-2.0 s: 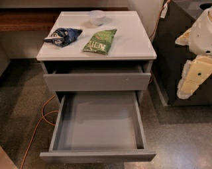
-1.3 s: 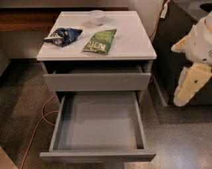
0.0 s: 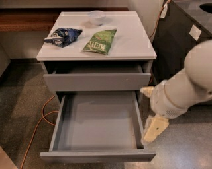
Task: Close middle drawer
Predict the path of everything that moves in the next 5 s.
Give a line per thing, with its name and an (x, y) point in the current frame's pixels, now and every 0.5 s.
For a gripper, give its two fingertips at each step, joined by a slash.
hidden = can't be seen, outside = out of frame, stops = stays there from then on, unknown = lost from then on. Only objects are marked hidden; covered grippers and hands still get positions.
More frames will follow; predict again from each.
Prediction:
robot gripper: (141, 90)/(144, 143) (135, 98)/(139, 147) (132, 103)/(136, 151) (129, 108)/(134, 155) (122, 118)/(127, 158) (116, 138)/(119, 155) (113, 151)/(115, 154) (110, 157)/(112, 160) (109, 160)/(111, 163) (110, 161)/(111, 164) (110, 162)/(111, 165)

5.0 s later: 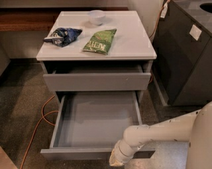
gray drawer: (98, 127) (98, 126) (98, 124) (98, 122) (98, 122) (98, 120) (98, 119) (98, 117) (98, 115) (98, 113) (98, 111)
robot gripper: (110, 162)/(111, 165) (110, 159)/(111, 161) (109, 154)/(111, 157) (109, 150)/(110, 153) (108, 150)/(110, 152) (108, 148)/(109, 150) (108, 145)/(109, 147) (108, 141)/(109, 144) (108, 136)/(109, 139) (108, 132)/(110, 134) (109, 127)/(110, 129)

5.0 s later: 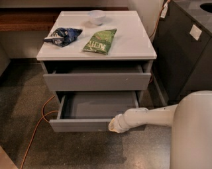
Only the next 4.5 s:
gray drawer: (98, 111) (98, 108) (98, 106) (98, 104) (98, 103) (98, 101) (98, 100) stops
robot gripper: (109, 127)/(110, 129) (109, 123)/(110, 125) (110, 119)/(111, 122) (110, 116)/(111, 118) (110, 112)/(111, 115) (111, 109)/(112, 112) (111, 107)/(112, 109) (111, 106)/(112, 108) (111, 107)/(112, 109) (111, 108)/(112, 110)

